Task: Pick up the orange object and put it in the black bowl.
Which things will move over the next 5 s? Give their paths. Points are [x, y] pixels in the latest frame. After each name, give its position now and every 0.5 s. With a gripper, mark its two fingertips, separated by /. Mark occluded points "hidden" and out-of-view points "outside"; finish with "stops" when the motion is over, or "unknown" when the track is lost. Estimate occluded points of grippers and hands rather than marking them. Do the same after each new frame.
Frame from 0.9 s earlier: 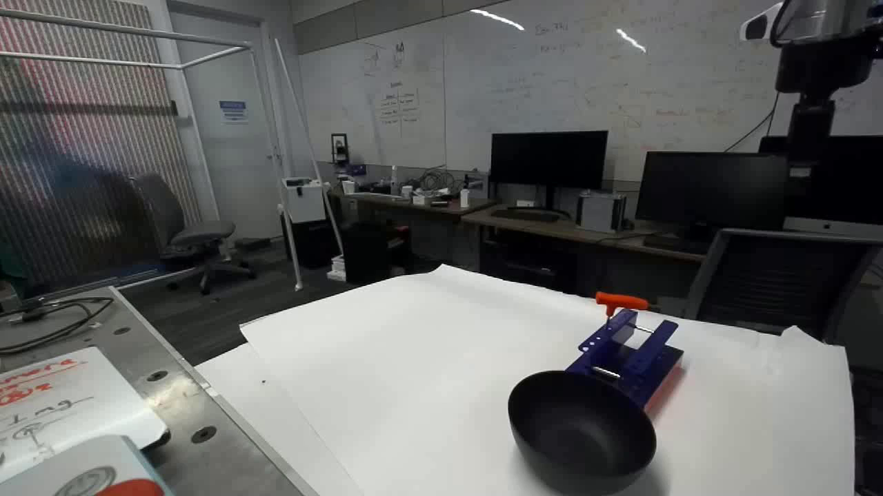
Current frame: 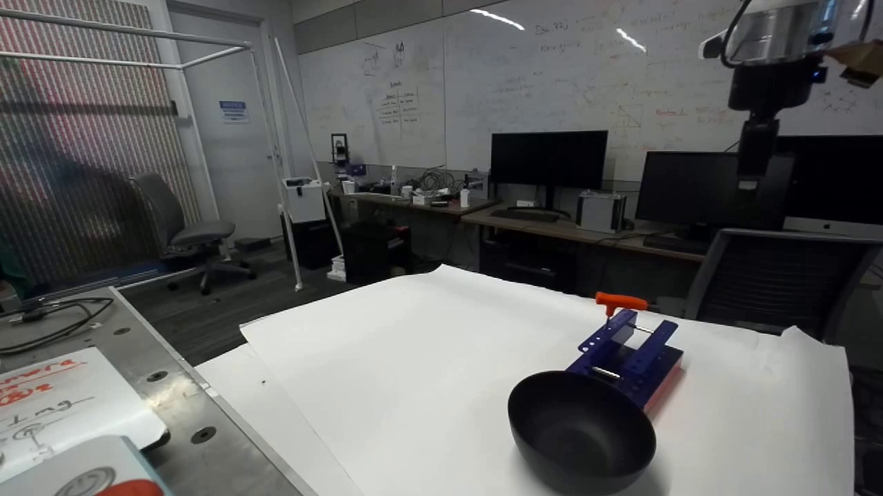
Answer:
orange T-handle hex key: [618, 317] [618, 317] [618, 317] [621, 316] [625, 315] [630, 313] [646, 280] [664, 238] [653, 273] [626, 346] [615, 385]
gripper: [746, 183]/[743, 206] [664, 243]/[668, 254] [645, 290]/[652, 296] [613, 304]/[616, 316] [597, 315]/[596, 324] [605, 316]/[605, 318] [616, 281]/[615, 284] [634, 226]/[633, 228] [641, 281]/[642, 281] [593, 354]/[593, 355] [583, 412]/[582, 421]

